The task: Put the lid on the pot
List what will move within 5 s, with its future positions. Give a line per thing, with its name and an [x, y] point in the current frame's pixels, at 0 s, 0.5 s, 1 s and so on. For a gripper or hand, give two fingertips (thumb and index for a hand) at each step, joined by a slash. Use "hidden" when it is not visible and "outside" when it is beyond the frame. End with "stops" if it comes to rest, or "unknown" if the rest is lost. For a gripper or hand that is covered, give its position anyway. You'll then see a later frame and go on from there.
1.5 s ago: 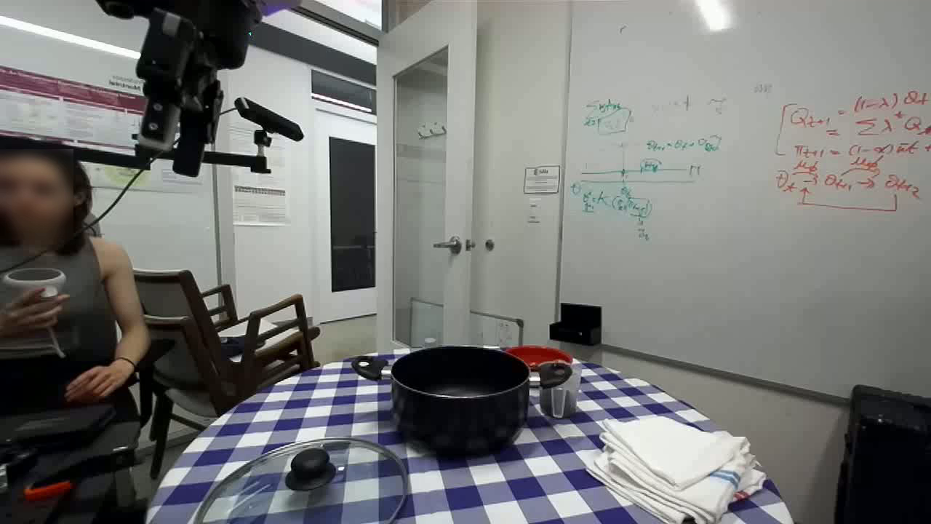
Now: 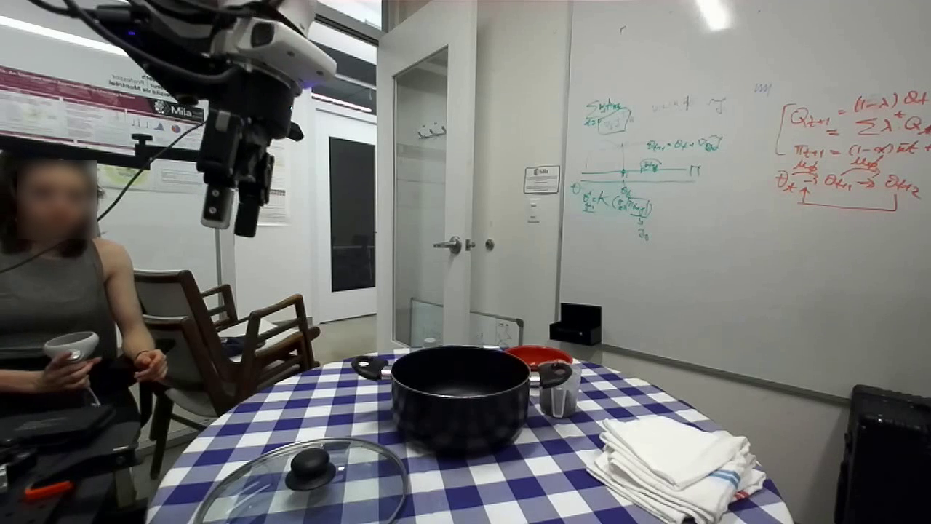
hand on the left: [73, 354]/[99, 360] [69, 377]/[94, 383] [65, 400]/[89, 406] [48, 419]/[70, 427] [37, 418]/[60, 425] [41, 363]/[63, 366] [27, 285]/[49, 288] [14, 265]/[38, 277] [8, 270]/[31, 292] stops
hand on the right: [140, 360]/[137, 377] [144, 356]/[139, 372] [147, 352]/[142, 367] [142, 353]/[131, 369] [140, 353]/[128, 368] [143, 349]/[134, 365] [139, 349]/[130, 365] [137, 349]/[126, 366] [133, 352]/[122, 368] stops
gripper: [217, 228]/[245, 238] [215, 281]/[244, 280] [245, 317]/[272, 304] [235, 371]/[266, 342] [247, 390]/[271, 350] [255, 402]/[279, 360] [256, 402]/[280, 360] [259, 405]/[283, 363] [279, 451]/[311, 409] [268, 478]/[313, 439] [270, 485]/[318, 447]

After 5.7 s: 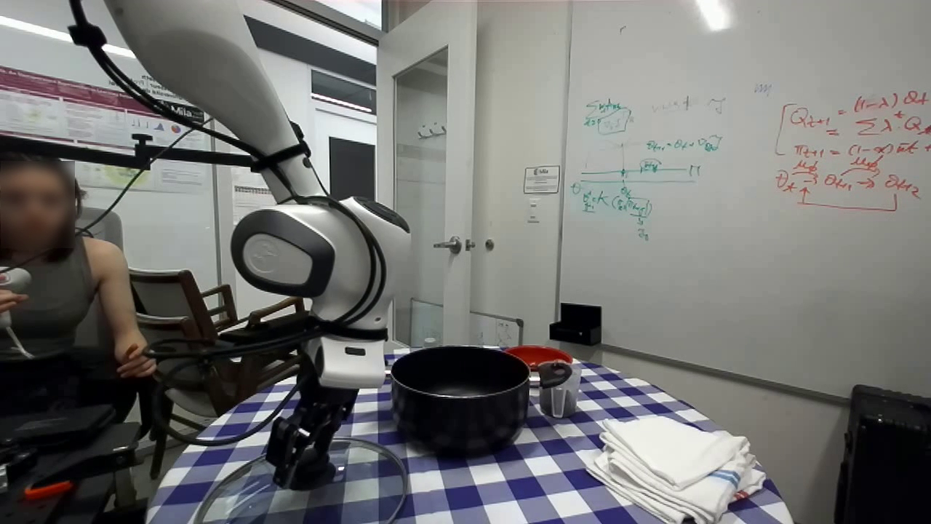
glass lid with black knob: [303, 486] [303, 486] [302, 488] [324, 462] [372, 373] [405, 362] [437, 351] [459, 349] [469, 357] [464, 363] [460, 366]
hand on the left: [7, 275]/[26, 297] [7, 276]/[26, 297] [11, 223]/[28, 232] [65, 182]/[89, 196] [144, 188]/[158, 203] [177, 214]/[190, 221] [209, 240]/[222, 239] [221, 256]/[233, 252] [209, 261]/[222, 258] [196, 264]/[209, 261] [193, 265]/[207, 262]
gripper: [281, 486]/[318, 455] [288, 482]/[312, 461] [286, 486]/[311, 465] [306, 455]/[329, 436] [361, 338]/[370, 332] [401, 303]/[396, 301] [442, 318]/[426, 315] [471, 334]/[452, 331] [475, 341]/[456, 338] [470, 348]/[451, 345] [466, 350]/[447, 346]

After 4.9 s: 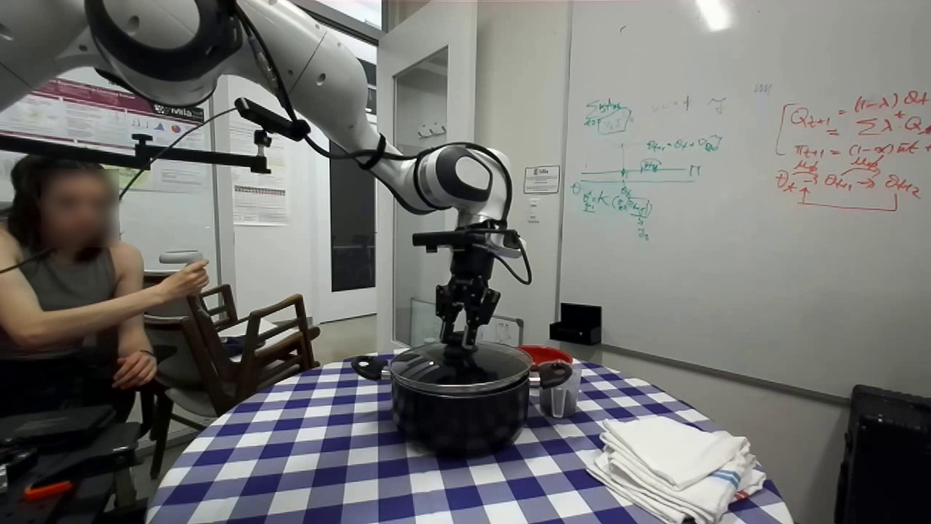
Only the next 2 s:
hand on the left: [193, 265]/[207, 262] [193, 268]/[206, 264] [188, 268]/[205, 258] [173, 244]/[188, 237] [134, 221]/[149, 216]
gripper: [466, 350]/[447, 346] [464, 351]/[445, 347] [468, 349]/[440, 343] [471, 348]/[437, 339] [473, 323]/[438, 317]

